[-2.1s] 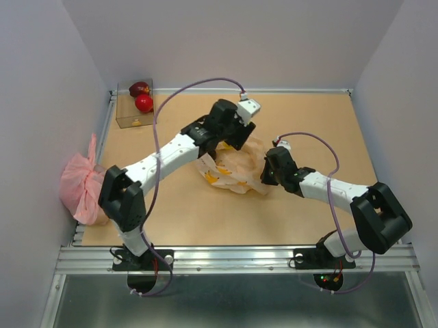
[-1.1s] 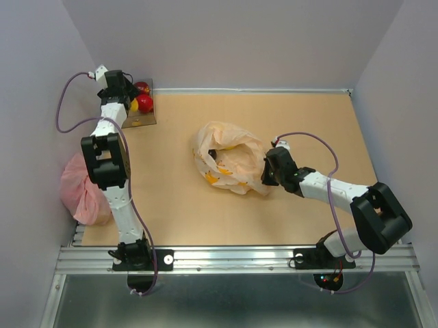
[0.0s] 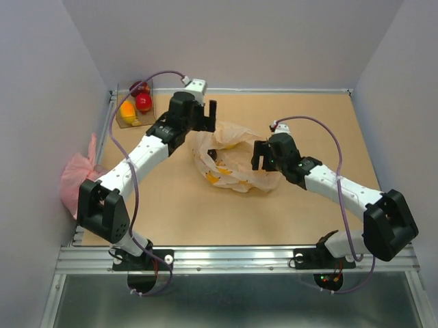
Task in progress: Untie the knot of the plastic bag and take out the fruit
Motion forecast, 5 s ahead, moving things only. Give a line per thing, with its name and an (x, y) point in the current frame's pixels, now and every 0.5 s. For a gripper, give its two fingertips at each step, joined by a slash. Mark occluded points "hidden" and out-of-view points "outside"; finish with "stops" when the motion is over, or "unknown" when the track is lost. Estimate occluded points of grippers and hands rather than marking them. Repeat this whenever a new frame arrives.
dark round plum: (212, 154) (212, 154) hidden hidden (234, 172) hidden hidden hidden (234, 177) hidden hidden
yellow lemon: hidden hidden hidden (241, 152) (246, 163) (247, 165) (247, 163) (246, 166) stops
yellow apple: (231, 143) (231, 143) (231, 143) hidden (240, 157) (241, 154) hidden (242, 156) stops
robot's left gripper: (191, 115)/(213, 119) (201, 130)/(219, 140) (208, 138)/(208, 138) (235, 125)/(235, 125) (210, 147)/(210, 147) (197, 139)/(217, 140) (227, 146)/(245, 153) (224, 181)/(229, 183) (218, 186)/(231, 191) (226, 161)/(247, 164) (223, 175)/(241, 177)
robot's right gripper: (252, 161)/(270, 160) (248, 159)/(268, 159) (247, 171)/(266, 172) (255, 179)/(259, 179) (259, 179)/(260, 180) (256, 176)/(261, 177) (248, 174)/(267, 175) (250, 179)/(268, 180) (250, 181)/(268, 182) stops

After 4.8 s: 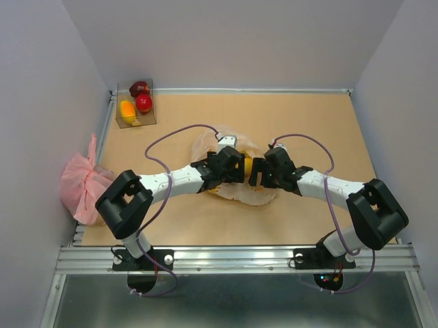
pale orange plastic bag: (234, 166) (234, 165) (242, 156) (238, 165) (241, 166) (240, 168) (236, 169) stops
dark round plum: hidden hidden (237, 131) (227, 151) (235, 161) (231, 161) (232, 169) hidden hidden (237, 150) (192, 119)
robot's left gripper: (222, 172)/(241, 174) (226, 172)/(241, 173) (227, 130)/(243, 131) (219, 150)/(233, 150) (229, 160)/(241, 159) (225, 148)/(238, 148) (216, 175)/(233, 175) (226, 161)/(246, 165) (225, 170)/(243, 173) (229, 165)/(241, 167) (186, 108)/(198, 105)
robot's right gripper: (250, 181)/(268, 182) (250, 182)/(269, 184) (251, 182)/(269, 184) (260, 183)/(261, 183) (260, 176)/(260, 176) (264, 182)/(264, 182) (262, 185)/(262, 185) stops

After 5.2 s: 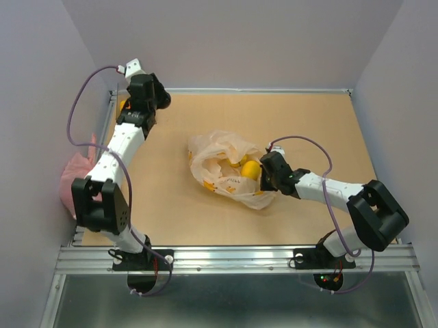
dark round plum: (163, 100) (140, 102) (144, 112) (145, 115) (145, 115) (145, 115) (145, 115) (145, 115) hidden (146, 114) (146, 114)
yellow lemon: (250, 170) (250, 170) (250, 170) (250, 169) (253, 169) (254, 168) (251, 162) (227, 124) (147, 92) (134, 101) (128, 97)
robot's left gripper: (155, 98)/(166, 93) (132, 103)/(143, 96) (132, 115)/(148, 105) (195, 117)/(215, 116) (242, 154)/(257, 162) (242, 169)/(258, 177) (244, 170)/(259, 176) (228, 124)/(244, 127) (137, 96)/(150, 87) (124, 102)/(140, 90) (125, 109)/(141, 98)

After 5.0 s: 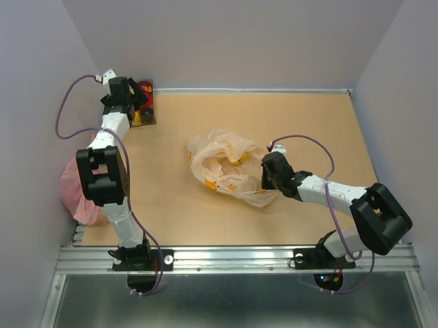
pale orange plastic bag: (231, 167) (231, 167) (231, 167) (235, 162) (243, 157) (250, 155) (247, 157) (239, 160) (238, 161) stops
yellow apple: (237, 158) (237, 158) hidden (244, 152) (251, 150) (256, 154) (255, 160) (252, 165) (251, 163) (252, 164) (249, 160)
robot's left gripper: (126, 110)/(143, 98) (207, 125)/(226, 130) (231, 159)/(247, 166) (226, 158)/(243, 159) (234, 135)/(248, 132) (257, 140)/(265, 139) (249, 146)/(267, 148) (242, 152)/(261, 157) (241, 154)/(260, 158) (245, 160)/(262, 164) (241, 158)/(256, 161)

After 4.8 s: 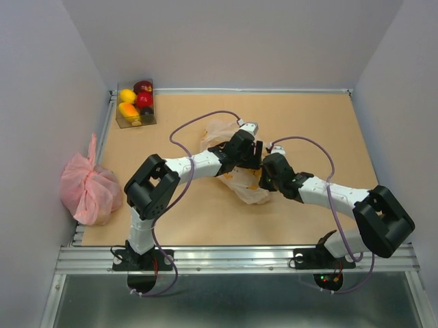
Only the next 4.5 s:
pale orange plastic bag: (237, 161) (240, 166) (237, 163) (236, 162) (248, 158) (285, 148) (305, 148) (308, 149) stops
yellow apple: (252, 164) (246, 155) (178, 119) (139, 102) (135, 105) stops
robot's left gripper: (246, 160)/(261, 163) (235, 148)/(251, 151) (154, 99)/(169, 92) (127, 103)/(139, 94) (124, 106)/(139, 95) (110, 104)/(128, 90) (109, 106)/(133, 96) (78, 166)/(104, 152) (84, 187)/(110, 174) (89, 188)/(114, 176)
robot's right gripper: (260, 183)/(260, 183) (265, 180)/(265, 180) (267, 181)/(267, 181) (269, 175)/(269, 175) (284, 168)/(284, 168) (323, 160)/(325, 161) (326, 143)/(349, 157) (353, 152)/(378, 164) (358, 166)/(383, 174) (357, 167)/(381, 175)

